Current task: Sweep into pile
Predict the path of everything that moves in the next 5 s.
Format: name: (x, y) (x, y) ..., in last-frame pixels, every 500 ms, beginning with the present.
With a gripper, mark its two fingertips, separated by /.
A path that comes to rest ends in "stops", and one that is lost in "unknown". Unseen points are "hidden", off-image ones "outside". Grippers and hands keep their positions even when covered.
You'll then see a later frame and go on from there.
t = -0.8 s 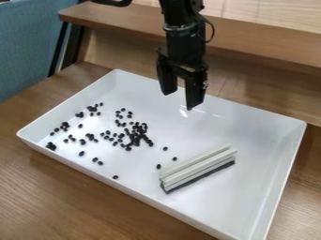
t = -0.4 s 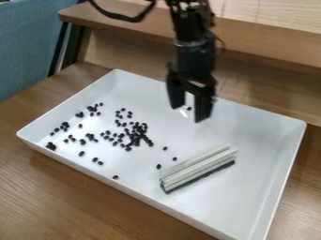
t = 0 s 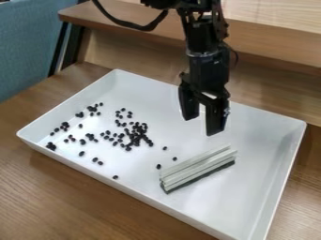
silver metal bar: (198, 168) (198, 168) (198, 168) (198, 168) (191, 174) (176, 172) (173, 168) (173, 167) (174, 165) (146, 155) (130, 143)
black robot gripper: (192, 118)/(215, 133) (193, 133)/(216, 152) (195, 142)/(218, 163) (196, 158)/(219, 180) (192, 166)/(210, 184) (180, 162)/(195, 177) (177, 158)/(192, 173) (176, 157)/(191, 171) (176, 156)/(190, 169) (148, 146)/(163, 159) (131, 136)/(146, 148)

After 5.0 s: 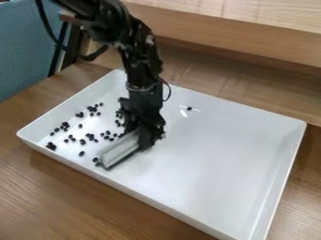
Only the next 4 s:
silver metal bar: (130, 143) (128, 137) (104, 136) (88, 130) (85, 126) stops
black beans: (105, 130) (102, 127) (96, 124) (93, 121) stops
black robot gripper: (131, 136)/(146, 148) (128, 130)/(143, 141) (104, 128)/(119, 139) (85, 124)/(101, 134) (83, 119)/(99, 128) (85, 110)/(106, 120) (86, 102)/(113, 112) (103, 92)/(130, 104) (136, 96)/(162, 110)

